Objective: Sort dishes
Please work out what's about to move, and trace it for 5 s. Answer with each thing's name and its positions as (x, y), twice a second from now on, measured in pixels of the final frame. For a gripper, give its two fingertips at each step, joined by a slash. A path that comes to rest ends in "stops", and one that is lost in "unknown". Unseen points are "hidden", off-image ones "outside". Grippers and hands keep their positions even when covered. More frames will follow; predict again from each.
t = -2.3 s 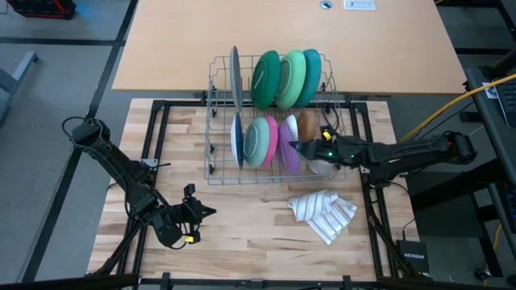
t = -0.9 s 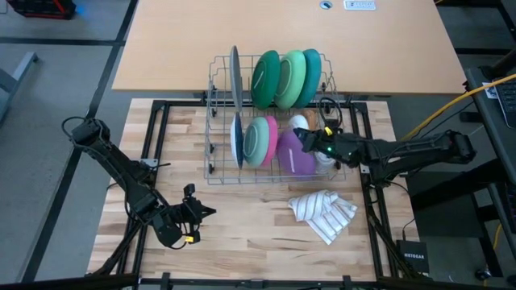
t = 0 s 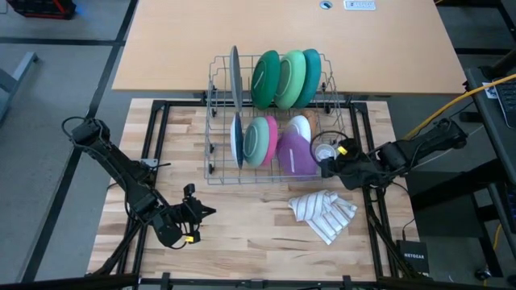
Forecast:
purple plate: (297, 155) (297, 155) (294, 152) (293, 151) (292, 151) (289, 149) (288, 145) (286, 142) stops
robot's right gripper: (318, 165)/(323, 164) (318, 161)/(323, 160) (311, 163)/(316, 162) (307, 163)/(312, 162) (303, 168)/(307, 167) (299, 160)/(300, 160) (297, 155)/(299, 155) (290, 147)/(291, 146) (287, 159)/(288, 158) (286, 160)/(290, 158) (292, 162)/(295, 160)

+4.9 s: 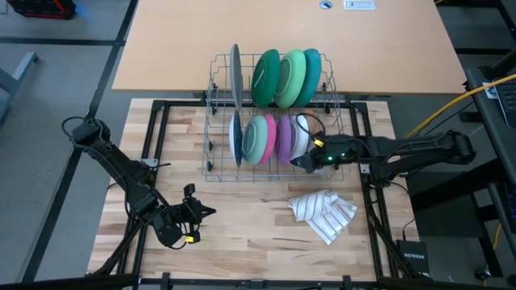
robot's left gripper: (216, 211)/(216, 211) (213, 197)/(213, 197) (195, 162)/(195, 162) (202, 162)/(202, 162) (196, 157)/(196, 157) (194, 160)/(194, 160) (198, 163)/(198, 163) stops
robot's right gripper: (290, 162)/(294, 160) (313, 151)/(314, 149) (334, 151)/(331, 149) (332, 156)/(329, 154) (332, 158)/(330, 155) (330, 159)/(328, 157) (331, 168)/(329, 166) stops

